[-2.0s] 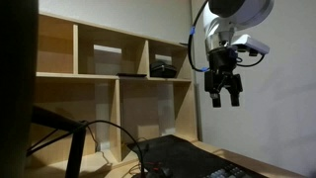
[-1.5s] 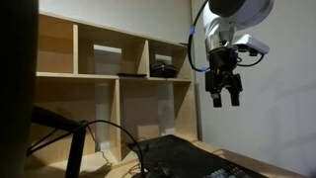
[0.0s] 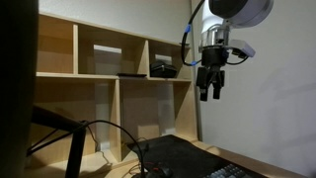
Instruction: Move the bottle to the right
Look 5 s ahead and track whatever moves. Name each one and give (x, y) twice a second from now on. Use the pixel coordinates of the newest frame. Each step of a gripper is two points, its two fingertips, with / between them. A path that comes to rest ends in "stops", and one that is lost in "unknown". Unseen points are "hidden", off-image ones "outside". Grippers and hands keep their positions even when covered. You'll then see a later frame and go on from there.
gripper: (215, 98)/(204, 101) (212, 98)/(201, 99) (204, 99)/(194, 101) (178, 90)/(168, 92) (173, 110)/(163, 116) (162, 144)/(147, 159) (155, 152)/(136, 167) (151, 167)/outside (151, 167)/outside (154, 169)/outside (156, 170)/outside

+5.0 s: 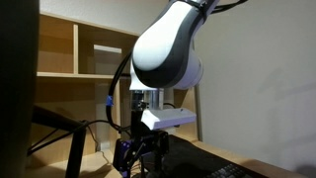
gripper: (156, 170)/outside (151, 168)/outside outside (153, 175)/outside outside (153, 176)/outside outside outside outside (164, 176)/(133, 176) outside

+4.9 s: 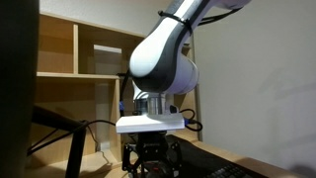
gripper: outside outside outside outside outside (170, 156)/(148, 156) (172, 149)/(150, 150) (166, 168)/(139, 171) outside outside outside

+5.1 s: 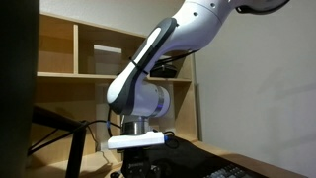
white glue bottle with red cap: hidden hidden (152, 167) (179, 141) (186, 143) (184, 150) (182, 147) (181, 143) (178, 138) (175, 133) (172, 129)
gripper: outside outside (164, 164)/(152, 163) (186, 140)/(176, 138) (189, 145)/(181, 142) (186, 152)/(179, 149) (185, 145)/(181, 142) (182, 144)/(179, 141) (176, 133)/(175, 131) (174, 134)/(174, 131) (171, 128)/(172, 126)

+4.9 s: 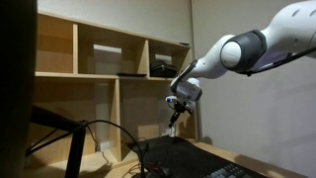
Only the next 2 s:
white glue bottle with red cap: (172, 129) (170, 132) (169, 135) stops
gripper: (171, 127)/(172, 125) (171, 132)/(172, 130) (167, 133)/(170, 131) (168, 135)/(171, 133) (168, 132)/(173, 130)

